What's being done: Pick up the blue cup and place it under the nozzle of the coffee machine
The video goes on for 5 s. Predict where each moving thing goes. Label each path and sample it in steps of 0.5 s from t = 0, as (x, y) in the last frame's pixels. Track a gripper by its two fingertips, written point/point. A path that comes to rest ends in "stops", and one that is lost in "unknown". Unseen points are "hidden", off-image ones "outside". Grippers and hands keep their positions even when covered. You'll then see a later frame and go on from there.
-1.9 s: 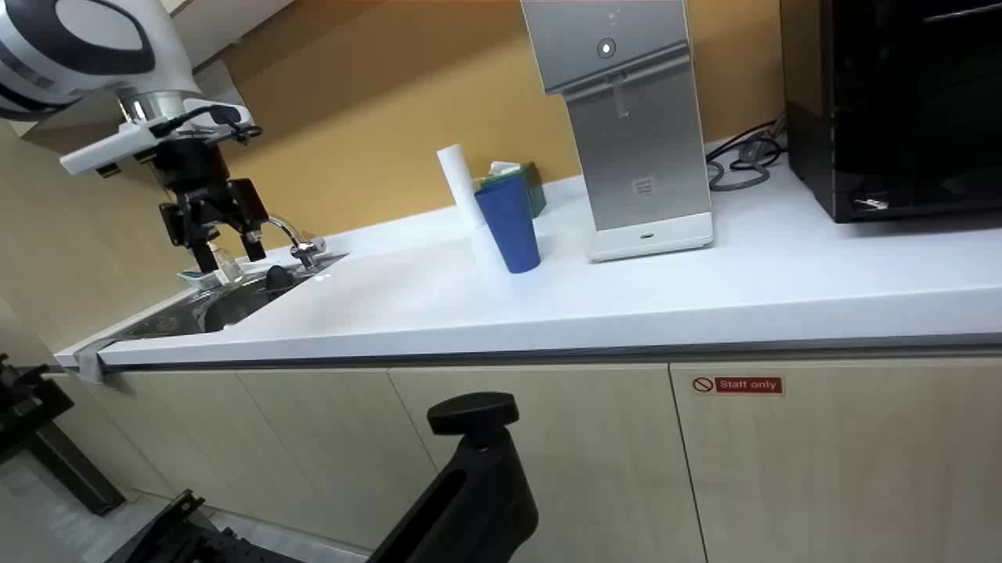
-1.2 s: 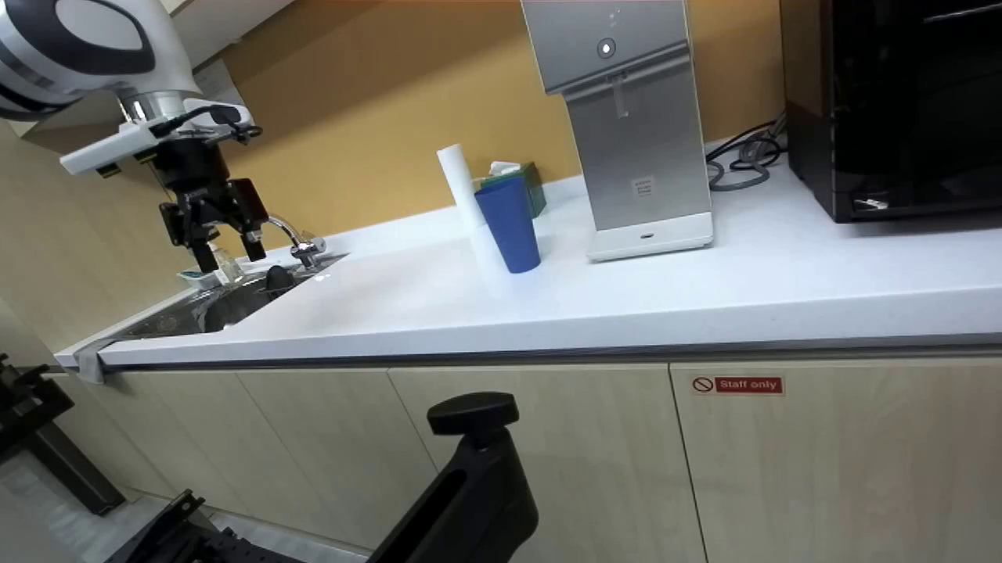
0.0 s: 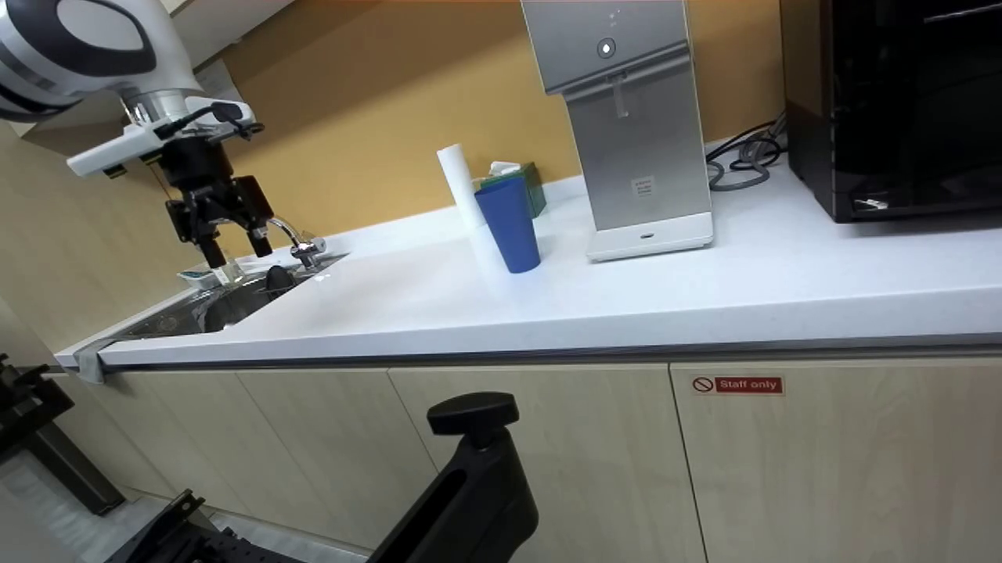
gripper: (264, 256)/(219, 267) (333, 230)/(299, 234) (405, 182)/(377, 192) (411, 187)/(384, 196) (436, 200)/(414, 199) (471, 187)/(444, 194) (473, 189)/(445, 197) (479, 211)/(451, 215) (486, 214)/(459, 213) (500, 197)/(473, 198) (504, 196)/(476, 197)

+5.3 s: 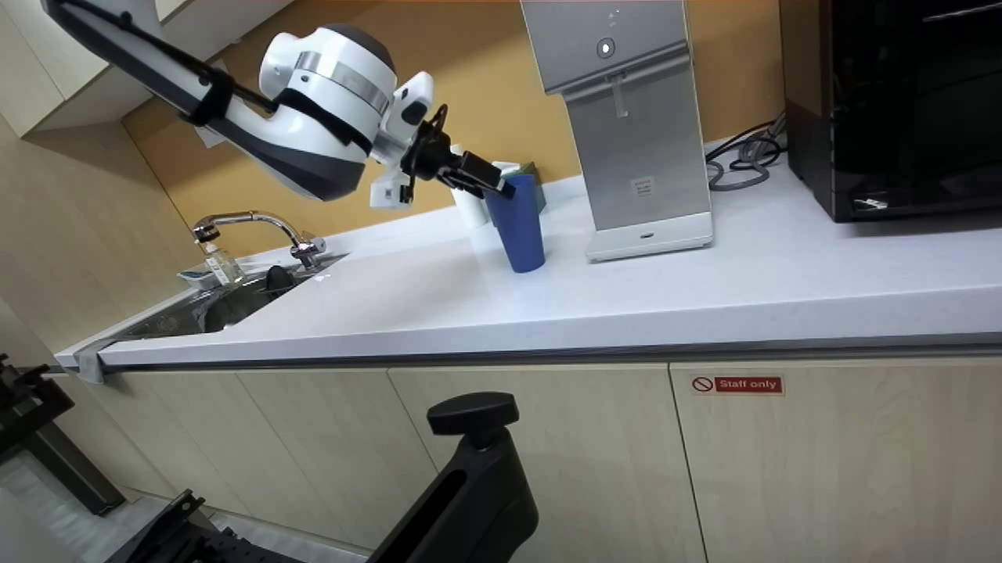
blue cup: (517, 224) (518, 224) (518, 222) (530, 205) (542, 188) (568, 183) (587, 181) (595, 183) (613, 179) (620, 188) (624, 186)
gripper: (513, 194)/(486, 195) (517, 208)/(489, 210) (521, 204)/(495, 205) (530, 198)/(509, 198) (542, 170)/(522, 169) (568, 164)/(550, 160) (586, 159)/(567, 159) (593, 162)/(574, 162) (614, 154)/(595, 155) (622, 167)/(603, 164) (629, 161)/(605, 158)

